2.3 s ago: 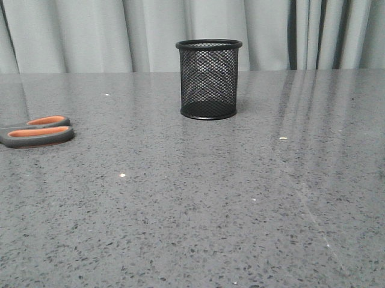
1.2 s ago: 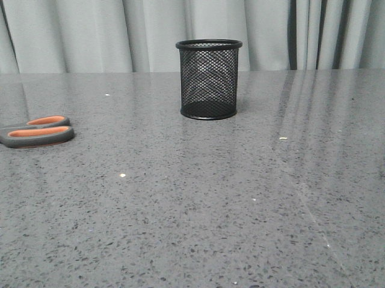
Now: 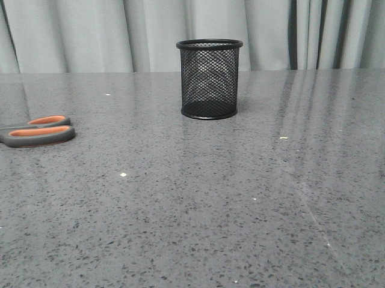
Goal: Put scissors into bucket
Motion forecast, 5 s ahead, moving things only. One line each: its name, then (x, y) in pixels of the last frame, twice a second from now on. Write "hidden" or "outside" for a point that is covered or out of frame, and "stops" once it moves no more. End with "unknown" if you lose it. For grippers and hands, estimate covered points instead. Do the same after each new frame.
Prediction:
grey and orange scissors: (25, 131) (25, 131) (25, 131) (25, 131) (25, 131) (25, 131) (25, 131) (26, 131) (29, 127) (33, 90) (29, 5)

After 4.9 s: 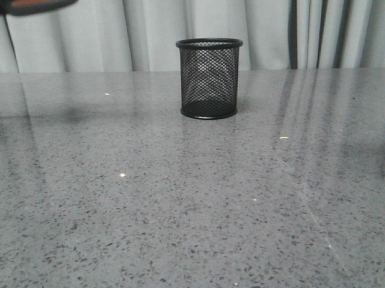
grey and orange scissors: (29, 5) hidden hidden hidden hidden hidden hidden (229, 2) (234, 6) (234, 16) (231, 27)

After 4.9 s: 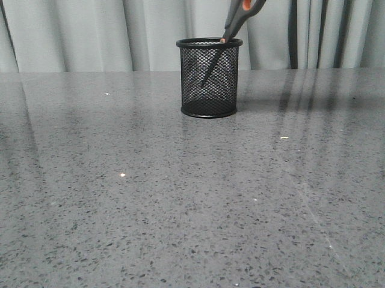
grey and orange scissors: (232, 25) (230, 37) stops

